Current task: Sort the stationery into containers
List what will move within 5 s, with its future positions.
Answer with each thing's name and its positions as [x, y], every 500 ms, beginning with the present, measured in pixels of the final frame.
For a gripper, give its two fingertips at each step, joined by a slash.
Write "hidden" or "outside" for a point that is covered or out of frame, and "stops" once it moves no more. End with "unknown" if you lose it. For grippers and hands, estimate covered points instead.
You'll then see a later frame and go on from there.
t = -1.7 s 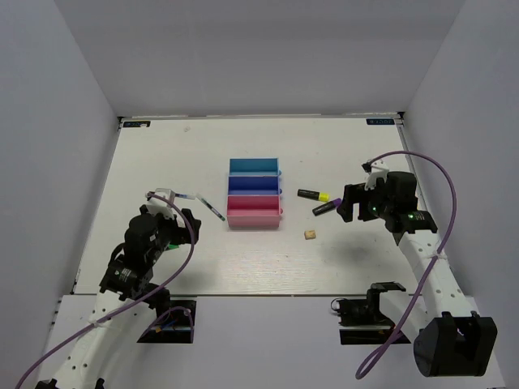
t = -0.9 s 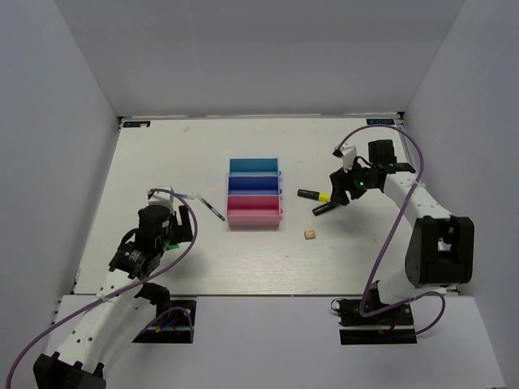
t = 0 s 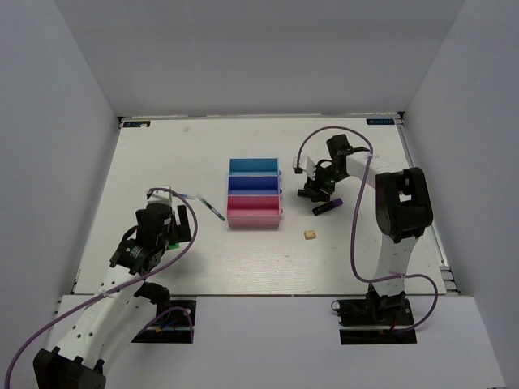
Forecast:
yellow-capped black highlighter: [313, 195] [316, 192] [315, 186] [275, 155] [260, 165] [262, 173] hidden hidden hidden hidden hidden
purple-capped black highlighter: [327, 207] [328, 208] [329, 209] [329, 209] [329, 209] [329, 209] [329, 209] [329, 209] [329, 208] [329, 206] [315, 187]
robot's left gripper: [159, 229]/[185, 226] [159, 229]/[185, 226] [159, 229]/[185, 226] [159, 230]/[184, 228] [158, 230]/[184, 228] [160, 231]/[183, 229] [162, 227]/[179, 221] [164, 232]/[184, 225] [163, 240]/[184, 234] [161, 242]/[183, 237] [162, 244]/[183, 239]
robot's right gripper: [313, 201]/[315, 188] [314, 200]/[314, 194] [316, 184]/[317, 178] [274, 158]/[273, 152] [260, 163]/[260, 157] [261, 166]/[260, 162] [302, 173]/[305, 158] [335, 226]/[331, 212] [332, 216]/[329, 203] [335, 210]/[333, 203] [327, 196]/[326, 190]

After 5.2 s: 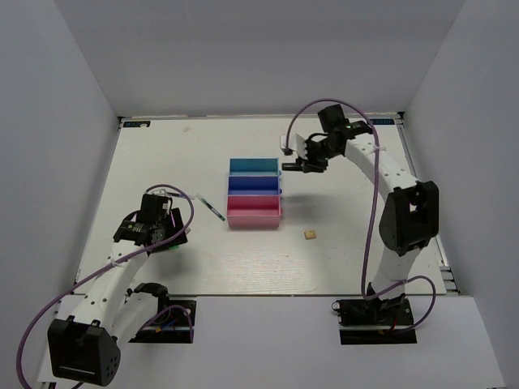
purple-capped black highlighter: [300, 167] [258, 164] [258, 165] [257, 171] stops
green-capped black highlighter: [162, 246] [162, 246] [162, 246] [162, 246] [162, 246] [162, 246] [161, 248] [172, 217] [224, 164] [245, 163] [247, 164]
robot's left gripper: [162, 244]/[183, 239] [162, 244]/[183, 239] [162, 244]/[183, 239] [173, 242]/[175, 241] [169, 255]/[177, 238] [166, 253]/[167, 236] [166, 252]/[166, 245] [174, 220]/[176, 213] [230, 167]/[233, 161] [249, 167]/[251, 160] [251, 164]/[254, 158]
robot's right gripper: [304, 172]/[303, 165] [261, 163]/[261, 156] [261, 163]/[261, 155] [265, 160]/[265, 160] [290, 193]/[304, 178] [303, 201]/[318, 187] [310, 198]/[326, 186] [323, 197]/[323, 197] [327, 199]/[327, 199] [333, 201]/[333, 201] [335, 201]/[335, 201]

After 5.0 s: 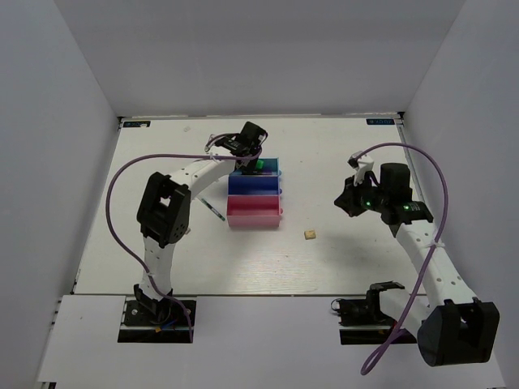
tan eraser: [310, 234] [310, 234] [310, 234] [310, 234] [310, 234] [310, 234] [307, 227] [288, 192] [262, 185] [261, 187] [253, 190]
robot's left gripper: [251, 164]/[254, 158] [252, 167]/[255, 159] [253, 168]/[254, 164] [217, 181]/[237, 175] [172, 228]/[192, 225] [168, 232]/[188, 227] [169, 236]/[187, 230] [170, 243]/[184, 235] [171, 243]/[184, 235] [171, 245]/[184, 237] [175, 233]/[186, 224]
robot's right gripper: [335, 201]/[335, 201] [337, 201]/[337, 201] [330, 210]/[337, 203] [320, 241]/[317, 224] [310, 243]/[307, 229] [307, 236]/[305, 226] [310, 236]/[309, 231] [284, 192]/[284, 187] [260, 187]/[261, 182] [260, 187]/[262, 175] [266, 201]/[271, 179]

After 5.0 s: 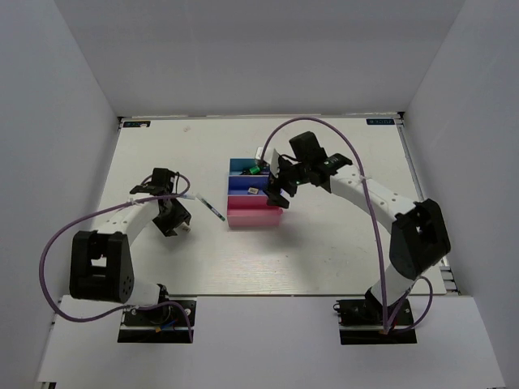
off-white eraser: [182, 227] [182, 227] [193, 198] [238, 177] [252, 185] hidden hidden hidden hidden hidden hidden
blue pen: [176, 194] [176, 194] [176, 194] [176, 194] hidden hidden [176, 194] [176, 194] [175, 194] [174, 197] [188, 189]
robot's left gripper: [176, 233]/[186, 224] [182, 229]/[185, 227] [196, 198]/[200, 196] [242, 177]/[246, 175] [246, 186]/[258, 179] [249, 176]/[249, 176] [182, 204]/[188, 196] [184, 198]/[189, 191] [183, 202]/[187, 194] [184, 203]/[184, 202] [198, 190]/[199, 189]
robot's right gripper: [267, 203]/[272, 180] [283, 221]/[289, 200] [297, 214]/[304, 202] [308, 209]/[319, 198] [310, 208]/[326, 194] [319, 201]/[319, 201] [311, 207]/[315, 203] [313, 207]/[316, 204] [316, 205]/[319, 202] stops

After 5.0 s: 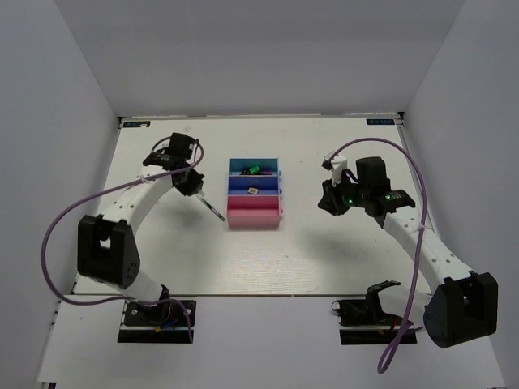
blue pen: [189, 188] [229, 188] [241, 196] [248, 206] [252, 208] stops
green pen: [211, 207] [211, 207] [211, 207] [211, 207] [211, 207] [211, 207] [211, 207] [211, 207] [209, 205] [203, 195] [245, 191]
robot's left gripper: [198, 190]/[199, 189] [238, 191]/[239, 192] [247, 193]/[248, 195] [247, 207]/[248, 209] [248, 200]/[248, 200] [192, 173]/[200, 170] [203, 200]/[211, 193] [206, 211]/[213, 204] [209, 210]/[210, 209] [196, 202]/[197, 201] [253, 189]/[253, 190]
robot's right gripper: [319, 204]/[322, 202] [320, 204]/[323, 201] [321, 204]/[325, 201] [323, 203]/[328, 199] stops

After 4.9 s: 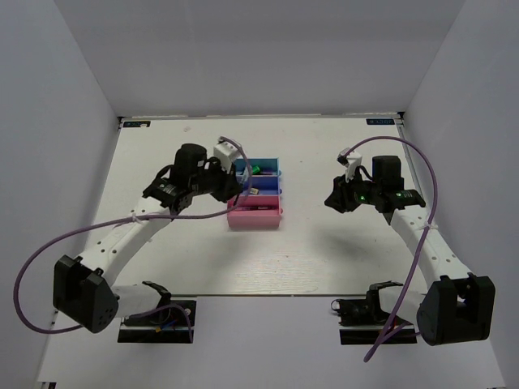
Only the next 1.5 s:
green pen: [241, 189] [261, 198] [256, 205] [254, 209]
robot's left gripper: [241, 187]/[242, 188] [263, 197]/[263, 198] [255, 196]/[258, 201] [249, 190]/[251, 192]
robot's right gripper: [325, 202]/[331, 198] [326, 201]/[332, 197] [326, 202]/[336, 195] [325, 202]/[341, 193]

